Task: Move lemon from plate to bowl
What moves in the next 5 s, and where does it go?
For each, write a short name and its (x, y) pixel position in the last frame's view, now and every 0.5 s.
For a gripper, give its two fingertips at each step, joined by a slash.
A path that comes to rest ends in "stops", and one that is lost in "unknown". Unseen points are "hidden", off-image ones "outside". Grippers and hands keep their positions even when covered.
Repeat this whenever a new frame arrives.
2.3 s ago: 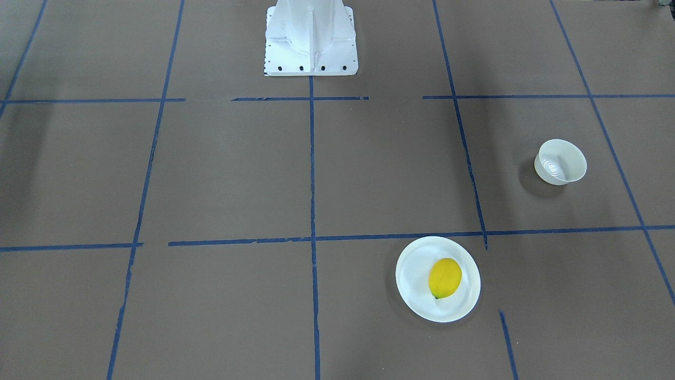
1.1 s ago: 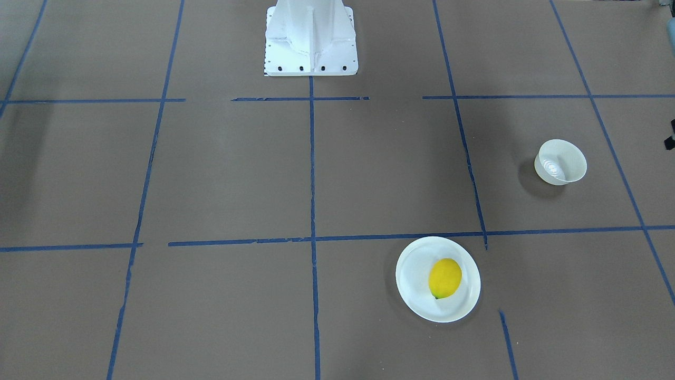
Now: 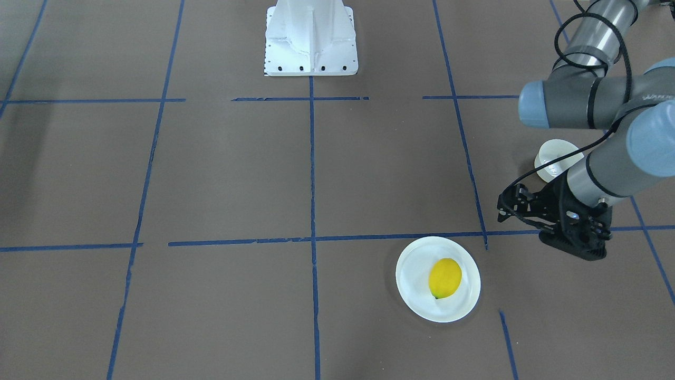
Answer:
yellow lemon: (445, 278) (445, 278) (445, 278) (445, 278) (445, 278) (457, 280) (473, 283) (505, 261) (539, 223) (549, 201) (560, 179)
robot's left gripper: (542, 237)/(500, 220) (494, 268)/(454, 252) (467, 280)/(427, 266) (463, 285)/(424, 271) (463, 287)/(425, 274) (458, 286)/(422, 274) (471, 294)/(443, 286) (512, 265)/(483, 260) (563, 207)/(535, 205) (593, 172)/(568, 173) (578, 165)/(555, 167)

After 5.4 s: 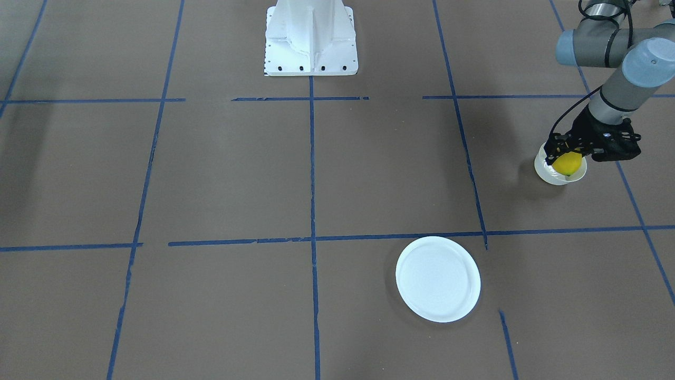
robot's left gripper: (570, 163)/(547, 165) (577, 158)/(543, 158) (600, 161)/(564, 157) outside/(644, 158) outside/(672, 141) outside/(673, 135) outside outside stops

